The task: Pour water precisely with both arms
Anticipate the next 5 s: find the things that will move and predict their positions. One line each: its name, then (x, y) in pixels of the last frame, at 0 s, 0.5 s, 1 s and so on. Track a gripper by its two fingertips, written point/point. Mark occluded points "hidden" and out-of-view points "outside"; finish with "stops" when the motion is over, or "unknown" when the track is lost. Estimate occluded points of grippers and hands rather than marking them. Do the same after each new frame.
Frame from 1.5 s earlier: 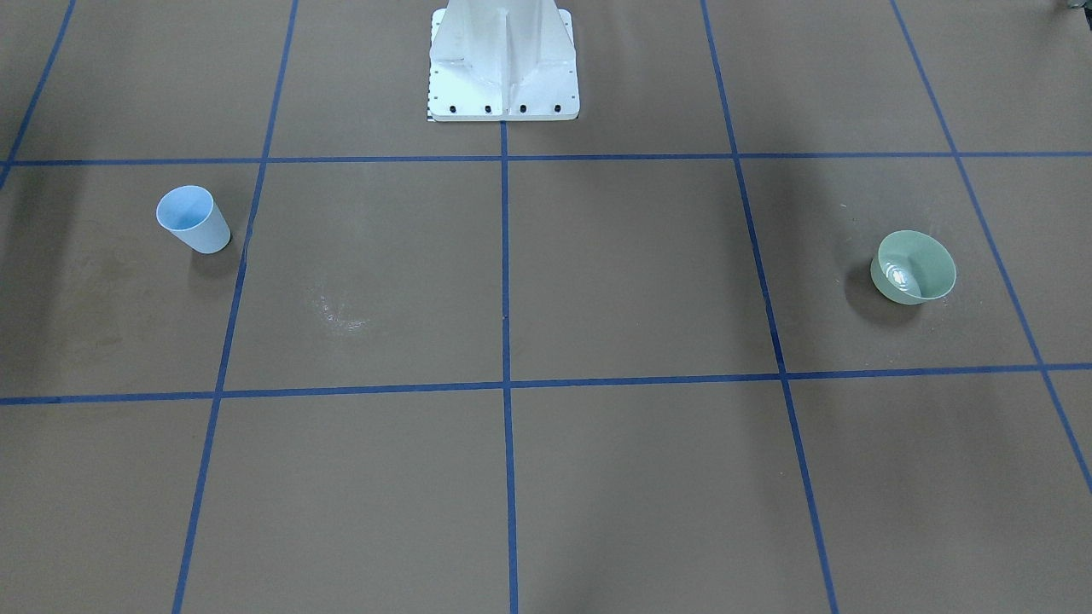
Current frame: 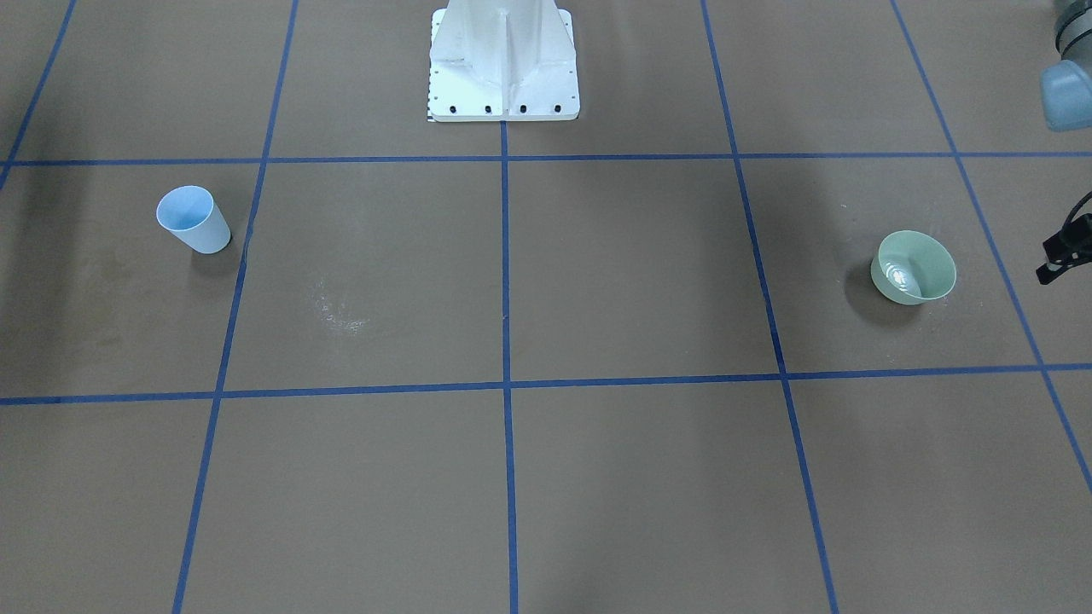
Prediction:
pale green bowl: (913, 268) (913, 268) (913, 268) (912, 266) (911, 260) (910, 253) (863, 253) (745, 263) (589, 280) (520, 292) (508, 301)
robot's left gripper: outside/(1043, 278) (1005, 295)/(951, 292) (981, 285)/(929, 283) (976, 276)/(927, 272) (936, 275)/(921, 274) (924, 264)/(923, 264) (907, 257)/(905, 257) (747, 253)/(745, 253) (591, 262)/(589, 263) (548, 285)/(546, 286) (538, 293)/(536, 293)

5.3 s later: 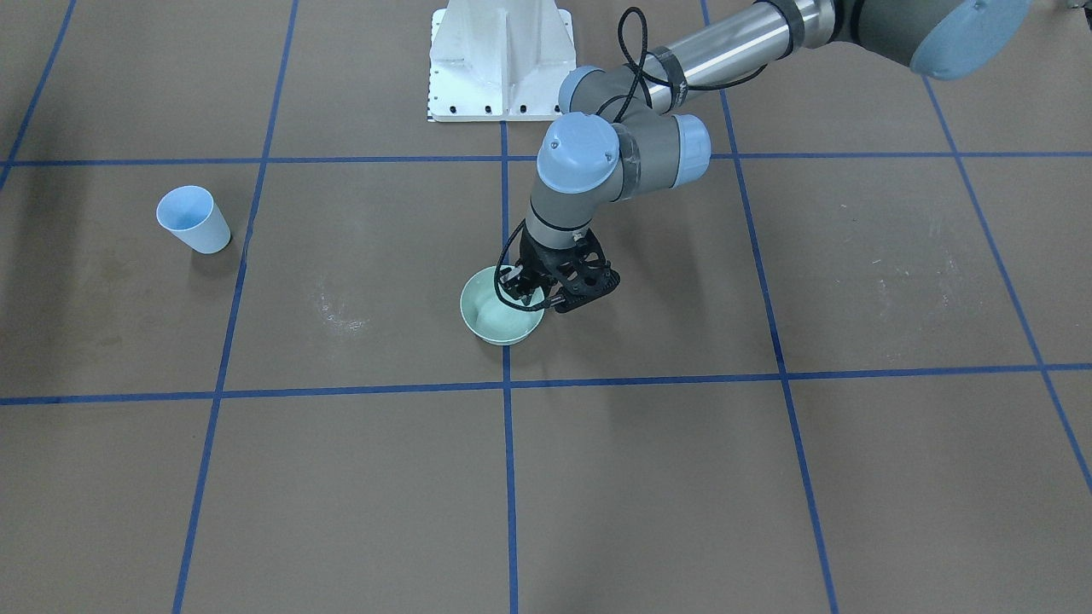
robot's left gripper: (537, 295)/(531, 297) (573, 287)/(521, 308) (630, 264)/(567, 286) (660, 252)/(597, 274) (677, 248)/(615, 270) (713, 246)/(649, 261) (772, 236)/(708, 244) (784, 237)/(720, 245) stops
robot's right gripper: outside outside outside outside (129, 144)/(53, 134) (204, 150)/(137, 132) (230, 147)/(168, 130) (242, 166)/(184, 152) (246, 186)/(190, 173) (228, 204)/(171, 189) (221, 221)/(165, 204)

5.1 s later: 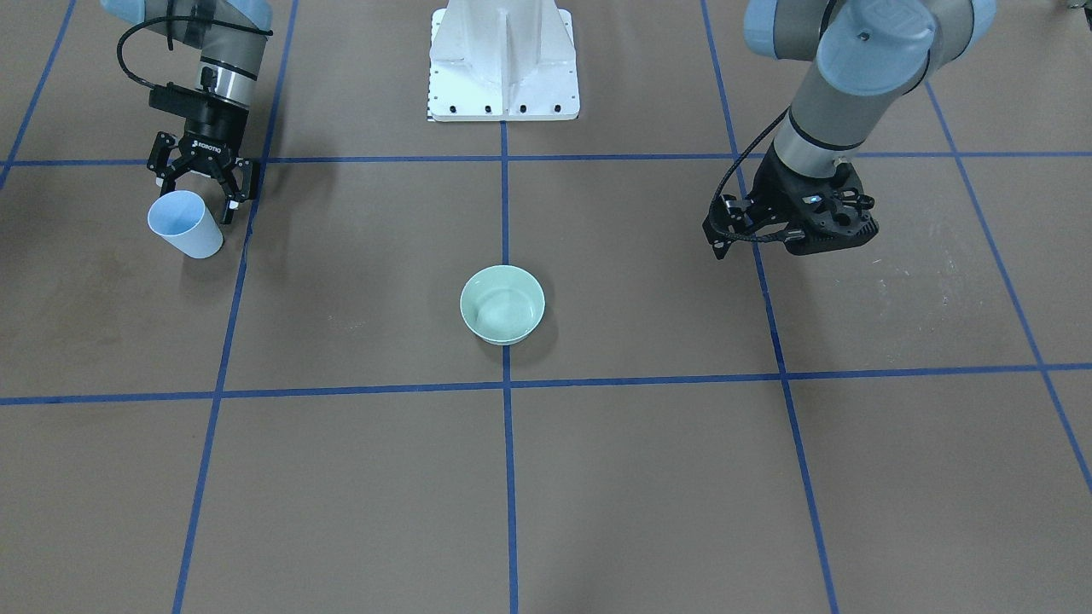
light blue cup: (184, 223) (183, 223) (182, 223) (180, 223) (182, 225) (193, 233) (219, 238) (275, 234) (331, 230) (381, 226) (417, 222)
robot's left gripper: (783, 243)/(720, 253) (783, 245)/(720, 255) (782, 248)/(720, 258) (782, 251)/(719, 260) (782, 251)/(719, 261) (782, 251)/(720, 261) (783, 249)/(721, 259) (784, 248)/(722, 257) (801, 254)/(736, 260) (872, 267)/(803, 269) (925, 274)/(854, 275)
robot's right gripper: (224, 222)/(168, 205) (219, 227)/(163, 209) (212, 232)/(155, 214) (210, 236)/(152, 217) (215, 246)/(160, 230) (225, 262)/(181, 250) (233, 265)/(183, 258) (274, 270)/(217, 274) (386, 243)/(336, 260) (433, 227)/(391, 251) (451, 224)/(413, 252)

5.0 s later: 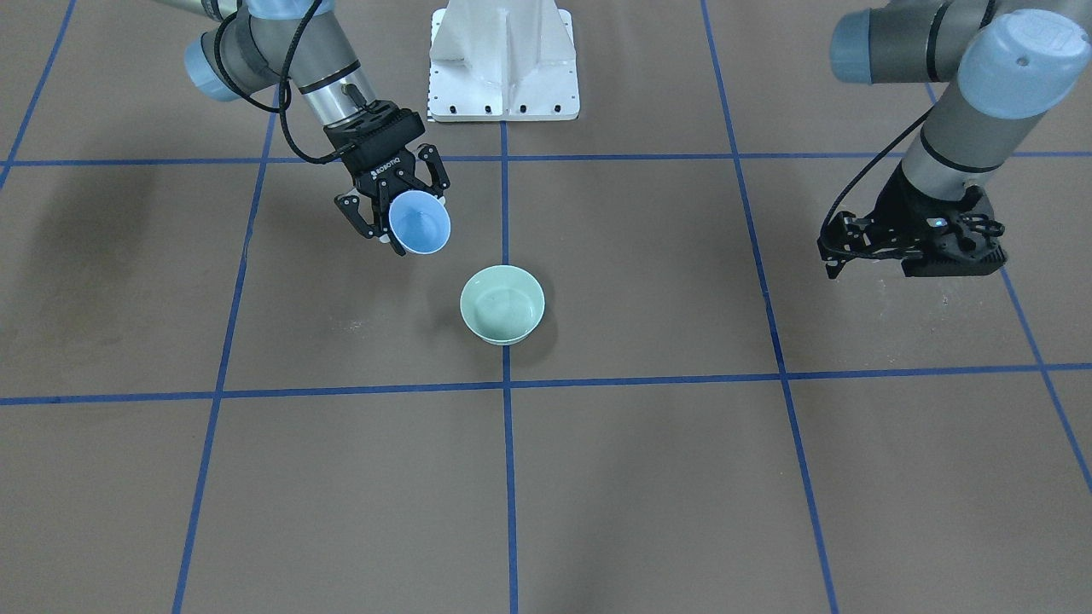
light blue cup: (418, 222) (437, 235) (456, 248) (471, 258) (476, 259) (480, 259) (473, 254) (470, 251) (476, 257) (479, 268) (363, 295)
robot's left gripper: (925, 274)/(855, 275) (943, 281)/(872, 281) (949, 285)/(878, 284) (957, 285)/(886, 284) stops
robot's right gripper: (452, 224)/(414, 252) (466, 232)/(428, 258) (471, 232)/(435, 258) (480, 237)/(446, 265) (486, 235)/(453, 262) (484, 236)/(452, 264) (476, 234)/(445, 261) (471, 229)/(439, 256) (483, 230)/(452, 259) (486, 247)/(454, 278) (452, 282)/(405, 308)

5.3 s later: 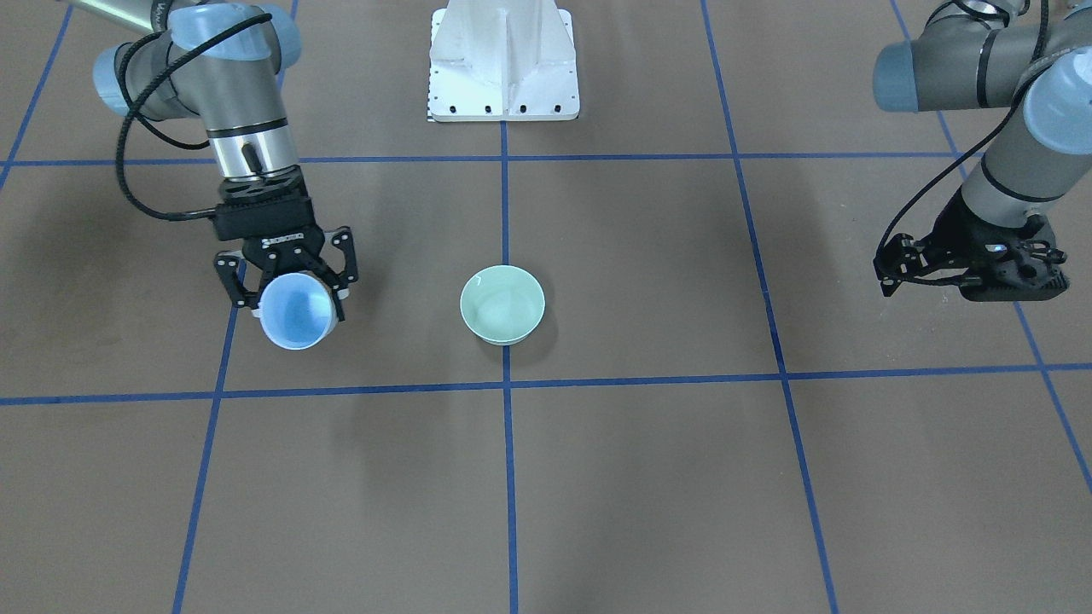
light blue cup: (297, 310) (208, 318) (119, 325) (136, 314) (166, 304) stops
robot's left gripper: (959, 289)/(887, 290) (957, 288)/(886, 290) (956, 286)/(885, 289) (955, 285)/(884, 288) (954, 285)/(883, 288) (954, 285)/(883, 288) (953, 284)/(882, 287) (953, 282)/(882, 284) (930, 282)/(858, 286) (755, 254)/(691, 259) (618, 238)/(556, 244)
robot's right gripper: (352, 313)/(296, 328) (196, 352)/(137, 345) (136, 357)/(87, 340) (191, 333)/(146, 320) (197, 326)/(153, 313) (197, 321)/(142, 305) (201, 310)/(141, 294) (193, 275)/(131, 262) (169, 237)/(99, 225) (65, 247)/outside outside

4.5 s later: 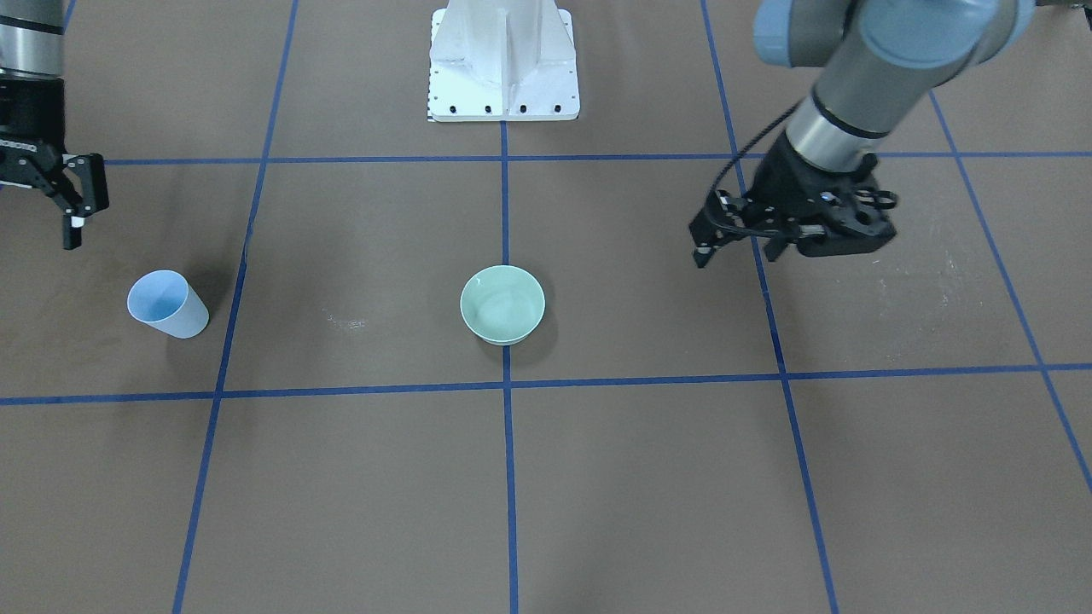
pale green bowl: (502, 305) (502, 305) (502, 305) (502, 305) (525, 305) (547, 304) (605, 295) (740, 266) (839, 254) (873, 264) (882, 266)
robot's left gripper: (768, 257)/(703, 262) (623, 237)/(561, 243) (568, 273)/(510, 279) (559, 287)/(505, 294) (546, 297)/(523, 300) (550, 308)/(549, 309) (646, 287)/(645, 287) (793, 252)/(792, 252) (881, 251)/(880, 251) (909, 272)/(907, 272) (945, 270)/(933, 269)
robot's right gripper: (73, 246)/outside outside outside outside outside outside stops

